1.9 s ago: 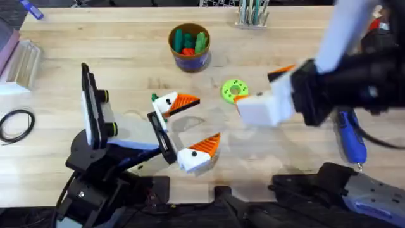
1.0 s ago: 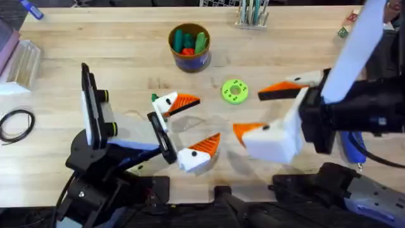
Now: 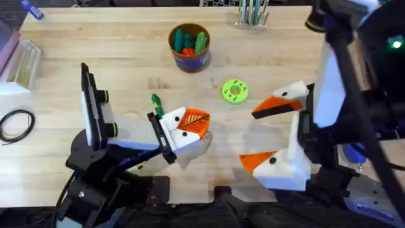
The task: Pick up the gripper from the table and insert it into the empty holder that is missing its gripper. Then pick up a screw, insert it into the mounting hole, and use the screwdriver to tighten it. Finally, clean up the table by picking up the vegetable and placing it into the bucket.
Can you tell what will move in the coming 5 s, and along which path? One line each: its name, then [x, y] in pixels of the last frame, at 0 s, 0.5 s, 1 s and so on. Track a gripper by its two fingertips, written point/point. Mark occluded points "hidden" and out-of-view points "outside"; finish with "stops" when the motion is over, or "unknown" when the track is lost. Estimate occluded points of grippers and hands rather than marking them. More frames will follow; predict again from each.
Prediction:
blue electric screwdriver: [351, 132] [351, 132] [351, 132] [351, 132] [351, 132] [351, 132] [350, 131] [339, 122] [300, 86] [262, 49] [217, 35]
right gripper: [252, 115]/[239, 155] [252, 113]/[239, 153] [320, 94]/[293, 109] [367, 90]/[330, 89] [372, 105]/[334, 104] [363, 115]/[327, 116] [358, 119]/[326, 119] [346, 110]/[325, 108] [306, 68]/[294, 67] [266, 25]/[262, 26] [217, 12]/[213, 19]

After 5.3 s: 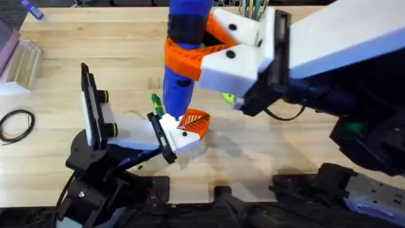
blue electric screwdriver: [184, 47] [177, 48] [179, 44] [179, 48] [179, 53] [179, 57] [178, 54] [214, 23] [263, 23] hidden hidden
left gripper: [209, 114]/[210, 116] [209, 114]/[210, 116] [209, 114]/[210, 116] [209, 114]/[210, 116] [209, 114]/[210, 116] [209, 115]/[210, 116] [209, 114]/[210, 116] [209, 114]/[210, 116] [209, 114]/[210, 116] [206, 112]/[209, 114] [192, 100]/[206, 107]
right gripper: [178, 30]/[166, 44] [169, 36]/[159, 50] [171, 31]/[159, 46] [170, 34]/[160, 48] [170, 38]/[160, 52] [170, 41]/[161, 55] [170, 38]/[160, 52] [212, 5]/[200, 12] [262, 32]/[250, 44] [261, 53]/[260, 68] [264, 51]/[260, 65]

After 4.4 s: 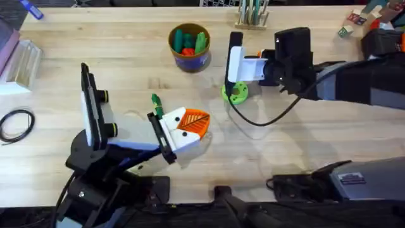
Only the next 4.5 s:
green toy asparagus bundle: [159, 109] [159, 109] [159, 109] [159, 109] [159, 109] [159, 109] [165, 82] [171, 55] [179, 43] [189, 40]
left gripper: [209, 114]/[210, 116] [195, 102]/[207, 109] [181, 90]/[204, 102] [154, 79]/[189, 87] [137, 99]/[177, 96] [135, 104]/[175, 92] [148, 76]/[176, 68] [162, 49]/[178, 44] [172, 35]/[186, 32] [180, 31]/[199, 27]
right gripper: [261, 54]/[260, 68] [264, 51]/[260, 65] [267, 48]/[260, 62] [268, 42]/[258, 61] [266, 37]/[254, 62] stops

